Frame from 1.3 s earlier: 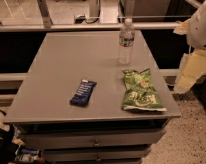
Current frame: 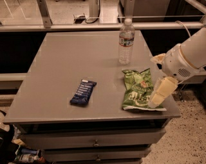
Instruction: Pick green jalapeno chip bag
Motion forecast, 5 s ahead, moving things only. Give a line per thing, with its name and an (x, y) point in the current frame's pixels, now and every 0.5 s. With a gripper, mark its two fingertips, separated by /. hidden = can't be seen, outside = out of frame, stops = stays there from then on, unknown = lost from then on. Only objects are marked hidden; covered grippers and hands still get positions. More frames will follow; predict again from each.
green jalapeno chip bag: (141, 92) (140, 91) (138, 91) (135, 89) (129, 86) (128, 83) (127, 81) stops
robot gripper with yellow fingers: (151, 106)/(151, 60) (143, 107)/(145, 63) (135, 109)/(139, 67) (128, 107)/(133, 71) (124, 99)/(127, 75) (125, 93)/(127, 77) (126, 87)/(126, 79) stops

